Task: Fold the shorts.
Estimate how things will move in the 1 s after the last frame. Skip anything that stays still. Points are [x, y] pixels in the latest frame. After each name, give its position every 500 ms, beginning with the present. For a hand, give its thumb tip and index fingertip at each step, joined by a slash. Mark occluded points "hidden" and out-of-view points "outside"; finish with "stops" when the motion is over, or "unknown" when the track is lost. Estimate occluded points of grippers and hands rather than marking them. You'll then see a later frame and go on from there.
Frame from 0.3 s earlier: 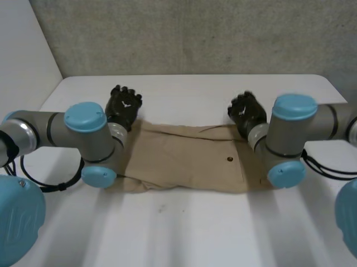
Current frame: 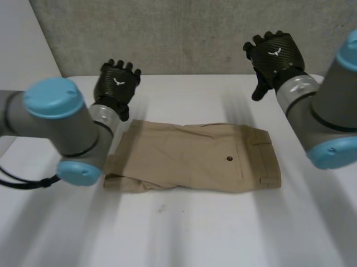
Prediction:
left black robot hand: [125, 118]/[138, 75] [123, 189]/[133, 133] [122, 190]/[132, 135]
right black robot hand: [255, 98]/[247, 48] [264, 185]/[256, 163] [267, 174]/[264, 163]

